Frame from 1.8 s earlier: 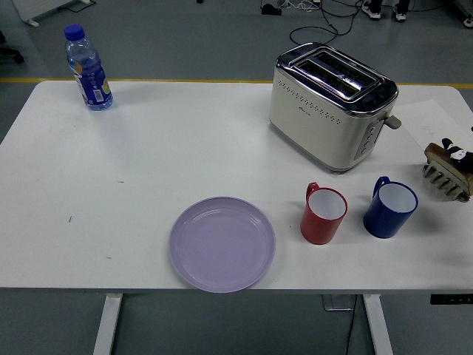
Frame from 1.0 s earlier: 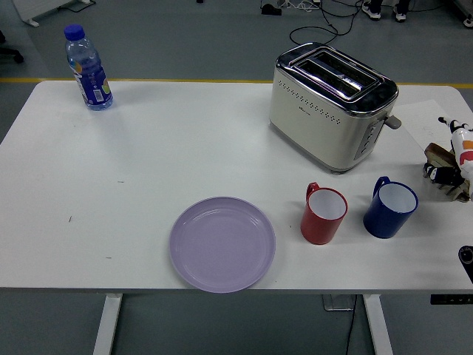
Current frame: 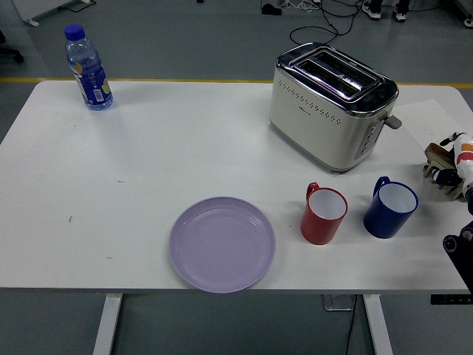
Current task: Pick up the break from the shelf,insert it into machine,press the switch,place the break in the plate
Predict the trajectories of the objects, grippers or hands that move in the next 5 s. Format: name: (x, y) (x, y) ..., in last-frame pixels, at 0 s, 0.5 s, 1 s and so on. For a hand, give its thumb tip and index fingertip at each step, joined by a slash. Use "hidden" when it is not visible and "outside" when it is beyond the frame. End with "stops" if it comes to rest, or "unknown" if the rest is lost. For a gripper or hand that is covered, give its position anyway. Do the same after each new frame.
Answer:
slice of bread: (448, 169) (449, 163) (461, 118) (464, 71) (425, 28) (376, 24) (347, 39) (342, 47) (344, 52) (333, 67) (323, 77)
black and white robot hand: (434, 171)/(441, 144) (449, 158)/(452, 142) outside outside (448, 7)/(453, 2) (395, 5)/(404, 1) (361, 17)/(370, 6) (356, 27)/(362, 11) (357, 32)/(362, 15) (344, 49)/(354, 13) (343, 59)/(365, 8)

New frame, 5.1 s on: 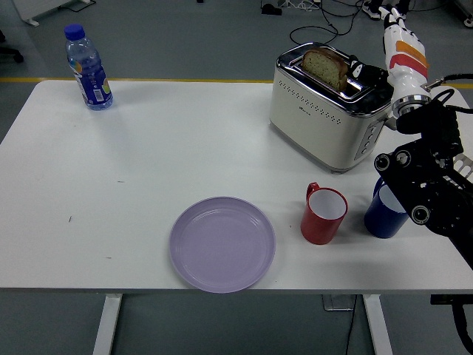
grey toaster lever: (392, 123) (392, 123) (392, 123) (392, 123) (392, 124) (389, 131) (387, 134) (391, 125) stops
black and white robot hand: (352, 58)/(381, 9) (414, 80)/(434, 46) (414, 118)/(415, 103) (405, 129)/(402, 116) (401, 134)/(397, 121) (398, 141)/(392, 129) (399, 146)/(392, 135) (411, 145)/(408, 133) (422, 128)/(431, 105) (396, 91)/(417, 55) (332, 60)/(351, 13)

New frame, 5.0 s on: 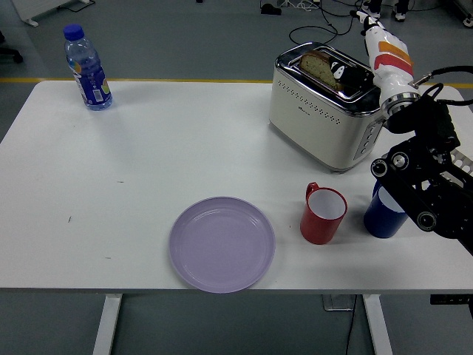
slice of bread: (321, 78) (321, 78) (321, 78) (321, 78) (321, 78) (321, 72) (321, 40) (364, 4) (427, 3) (405, 31) (325, 87)
black and white robot hand: (332, 60)/(351, 13) (301, 70)/(311, 23) (316, 70)/(325, 31) (316, 75)/(323, 43) (319, 74)/(324, 50) (320, 63)/(324, 44) (319, 21)/(324, 4) (377, 0)/(388, 0) (451, 0)/(462, 0) (428, 15)/(443, 10) (348, 68)/(362, 56)

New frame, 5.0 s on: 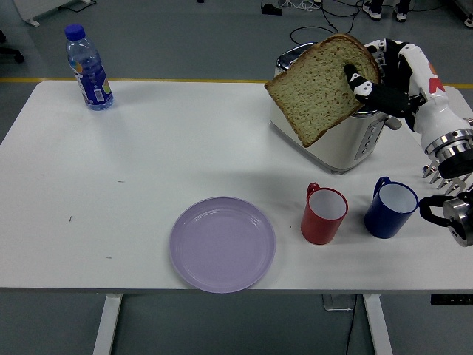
slice of bread: (325, 87) (250, 171) (215, 224) (209, 237) (208, 238) (211, 233) (213, 234) stops
black and white robot hand: (348, 68)/(362, 56) (268, 149)/(277, 138) (230, 201)/(238, 189) (222, 214)/(228, 202) (224, 215)/(230, 201) (218, 213)/(219, 188) (222, 191)/(224, 157) (302, 149)/(301, 108) (421, 125)/(407, 81) (464, 159)/(463, 127) (467, 161)/(472, 151)

